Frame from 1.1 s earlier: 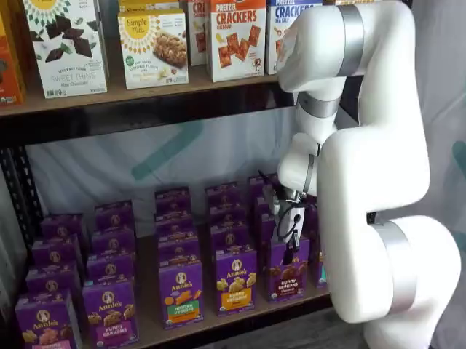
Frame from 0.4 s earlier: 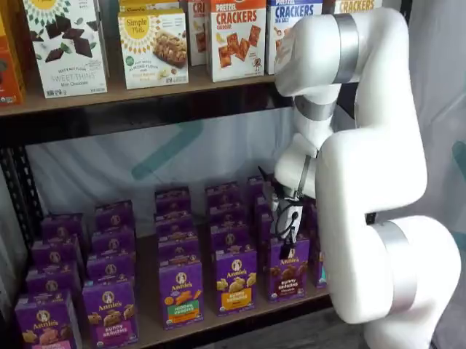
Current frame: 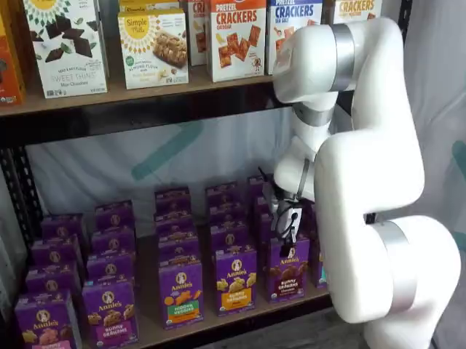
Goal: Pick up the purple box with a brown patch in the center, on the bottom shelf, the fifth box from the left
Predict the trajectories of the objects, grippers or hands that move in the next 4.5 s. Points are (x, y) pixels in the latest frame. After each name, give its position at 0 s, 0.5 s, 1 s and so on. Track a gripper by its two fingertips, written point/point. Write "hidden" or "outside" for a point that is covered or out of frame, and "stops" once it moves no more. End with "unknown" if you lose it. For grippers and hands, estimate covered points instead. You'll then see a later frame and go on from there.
robot gripper: (283, 257)/(291, 246) (285, 259)/(288, 247) (286, 265)/(286, 250) (286, 266)/(285, 252) (286, 268)/(284, 254) (285, 269)/(284, 257) (284, 269)/(283, 259) stops

